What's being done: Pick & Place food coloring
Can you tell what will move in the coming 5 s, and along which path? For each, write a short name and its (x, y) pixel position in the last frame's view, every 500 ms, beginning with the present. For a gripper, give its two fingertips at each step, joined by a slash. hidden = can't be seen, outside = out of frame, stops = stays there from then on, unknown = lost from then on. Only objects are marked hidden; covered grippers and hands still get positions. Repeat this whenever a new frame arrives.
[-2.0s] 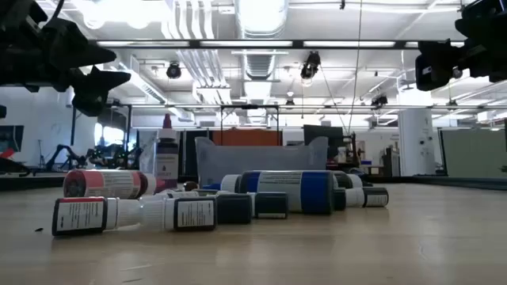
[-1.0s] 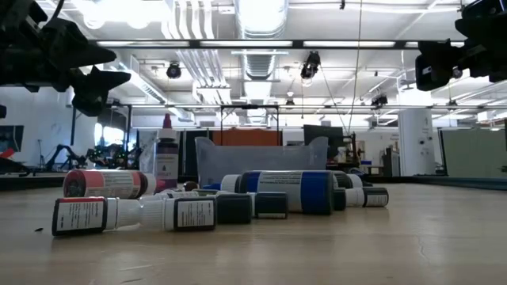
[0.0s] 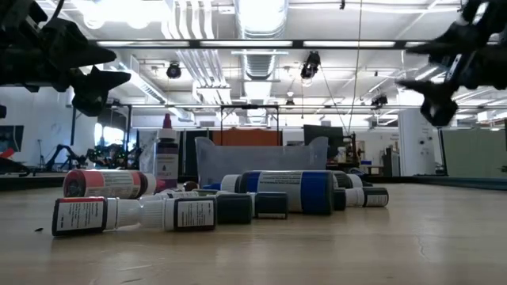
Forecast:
large black food coloring bottle: (336, 183) (336, 183) (336, 183) (336, 183) (336, 183) (336, 183) (336, 183) (334, 182) (321, 154) (300, 106) (300, 97)
robot's right gripper: (403, 62)/(396, 90) (380, 86)/(375, 108) (385, 149)/(382, 161) (369, 157)/(349, 165) (359, 184)/(338, 182) (358, 193)/(338, 191) (359, 196)/(336, 192) (353, 204)/(339, 199) (375, 170)/(365, 168) (321, 85)/(326, 92) (317, 71)/(331, 81)

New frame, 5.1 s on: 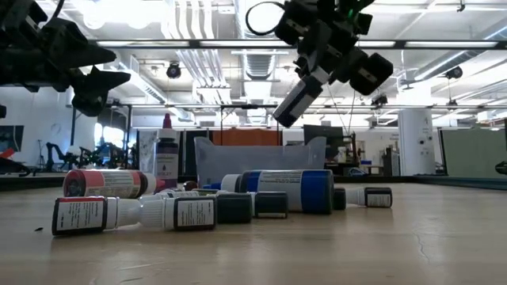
large black food coloring bottle: (301, 97) (307, 108) (300, 113) (296, 128) (302, 138) (308, 148) stops
robot's left gripper: (127, 85)/(117, 70) (127, 85)/(117, 70) (127, 86)/(118, 70) (127, 86)/(118, 70) (127, 86)/(118, 70) (127, 86)/(118, 71) (127, 86)/(118, 71) (131, 72)/(122, 60) (136, 70)/(134, 49) (140, 74)/(139, 57) (154, 107)/(150, 103)
robot's right gripper: (313, 69)/(328, 78) (304, 83)/(321, 85) (284, 92)/(303, 91) (291, 105)/(309, 104) (303, 115)/(325, 114) (301, 115)/(327, 118) (255, 73)/(270, 92) (244, 72)/(258, 85) (247, 57)/(259, 69) (266, 66)/(277, 74) (292, 71)/(301, 75)

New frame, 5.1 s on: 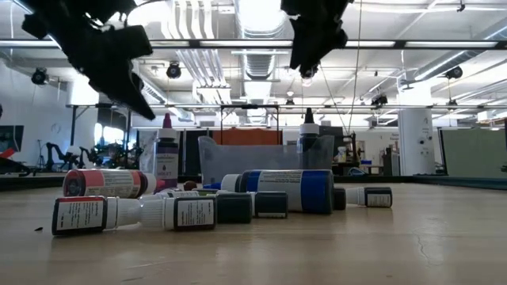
large violet food coloring bottle: (166, 154) (166, 154) (166, 154) (167, 154) (171, 146) (199, 116) (262, 97) (302, 118) (303, 134) (305, 150) (305, 150)
robot's left gripper: (153, 117)/(149, 114) (160, 130)/(155, 128) (169, 141)/(159, 138) (173, 138)/(167, 137) (174, 134)/(171, 134) (195, 79)/(195, 76) (265, 86)/(265, 84) (302, 115)/(303, 115) (305, 139)/(306, 138) (294, 131)/(294, 130) (187, 111)/(192, 109)
robot's right gripper: (295, 68)/(303, 71) (305, 76)/(313, 77) (307, 78)/(315, 79) (310, 82)/(318, 83) (310, 83)/(318, 83) (314, 77)/(321, 78) (329, 78)/(336, 79) (355, 69)/(363, 71) (365, 87)/(372, 88) (365, 88)/(373, 90) (348, 84)/(359, 88)

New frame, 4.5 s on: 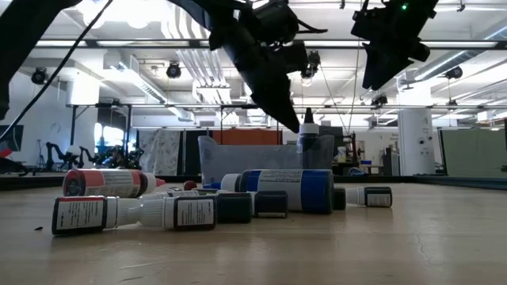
large pink food coloring bottle: (113, 184) (113, 184) (113, 184) (113, 184) (114, 184) (111, 185) (99, 185) (122, 168) (192, 123) (243, 95) (224, 129)
robot's left gripper: (294, 131)/(294, 130) (187, 111)/(192, 109) (127, 159)/(136, 158) (135, 156)/(144, 155) (134, 176)/(148, 175) (140, 195)/(154, 196) (141, 194)/(152, 195) (151, 180)/(157, 181) (234, 37)/(241, 34) (250, 77)/(256, 75) (226, 112)/(232, 111)
robot's right gripper: (365, 88)/(373, 90) (348, 84)/(359, 88) (351, 89)/(365, 96) (355, 90)/(376, 98) (362, 98)/(382, 106) (364, 100)/(383, 107) (372, 111)/(391, 117) (372, 111)/(390, 117) (371, 111)/(387, 115) stops

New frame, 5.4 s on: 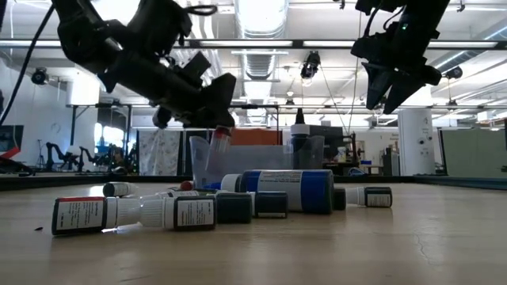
large blue food coloring bottle: (274, 191) (274, 191) (274, 191) (274, 191) (274, 191) (274, 191) (274, 191) (277, 191) (288, 190) (260, 76) (266, 81)
small dark green bottle with white cap: (366, 197) (366, 197) (366, 197) (366, 197) (366, 197) (366, 197) (366, 197) (366, 197) (374, 196) stops
small black bottle with white cap: (318, 199) (318, 199) (318, 199) (318, 199) (318, 199) (318, 199) (318, 199) (318, 199) hidden (300, 192) (301, 192)
robot's left gripper: (227, 126)/(233, 125) (227, 130)/(235, 129) (216, 125)/(224, 123) (191, 74)/(194, 66) (94, 104)/(76, 95) outside outside outside outside outside outside
robot's right gripper: (370, 110)/(385, 114) (371, 111)/(386, 114) (371, 111)/(386, 114) (384, 112)/(392, 119) (350, 121)/(353, 132) (241, 125)/(257, 137) (216, 177)/(235, 174) (224, 194)/(241, 191) (243, 204)/(250, 202) (217, 64)/(229, 68) (276, 65)/(287, 69)

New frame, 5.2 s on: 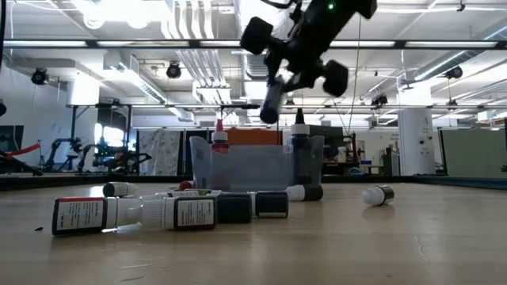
large blue food coloring bottle: (273, 97) (269, 116) (239, 105) (219, 113) (211, 134) (222, 152) (227, 153) stops
robot's right gripper: (269, 87)/(279, 92) (257, 102)/(267, 105) (228, 90)/(238, 96) (203, 98)/(215, 102) (199, 105)/(214, 108) (199, 111)/(220, 116) (216, 84)/(235, 86) (294, 61)/(299, 67) (394, 162)/(365, 157) (391, 195)/(358, 186) (385, 214)/(362, 206)

